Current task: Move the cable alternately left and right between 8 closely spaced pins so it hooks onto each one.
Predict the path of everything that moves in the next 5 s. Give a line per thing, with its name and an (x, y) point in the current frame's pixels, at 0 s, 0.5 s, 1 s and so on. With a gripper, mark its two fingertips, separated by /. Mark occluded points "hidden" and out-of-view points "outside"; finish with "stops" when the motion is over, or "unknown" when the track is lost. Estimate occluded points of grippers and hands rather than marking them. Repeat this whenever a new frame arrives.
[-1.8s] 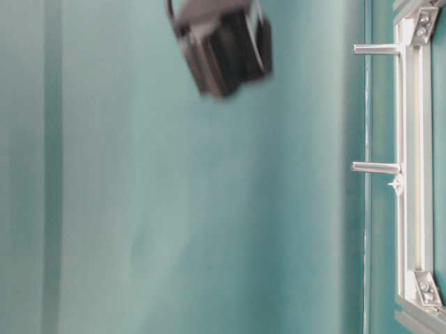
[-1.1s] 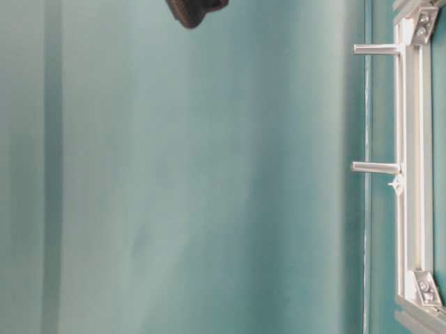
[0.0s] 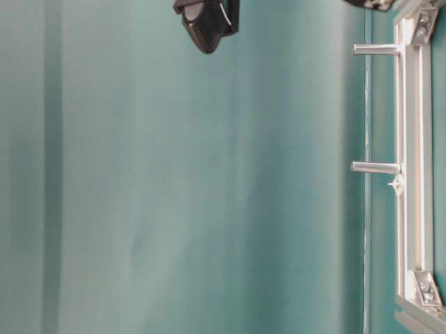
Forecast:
robot's right gripper: outside outside outside outside (425, 42)/(427, 25) (435, 96)/(437, 79) (428, 104)/(430, 87) (442, 113)/(445, 94) outside outside outside

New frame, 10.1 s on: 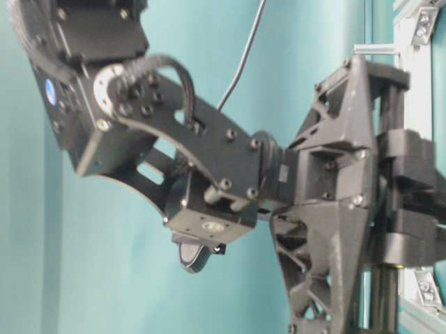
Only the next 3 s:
robot's right gripper: outside (440, 259)/(443, 240) (439, 301)/(443, 281) outside/(442, 333) outside outside outside

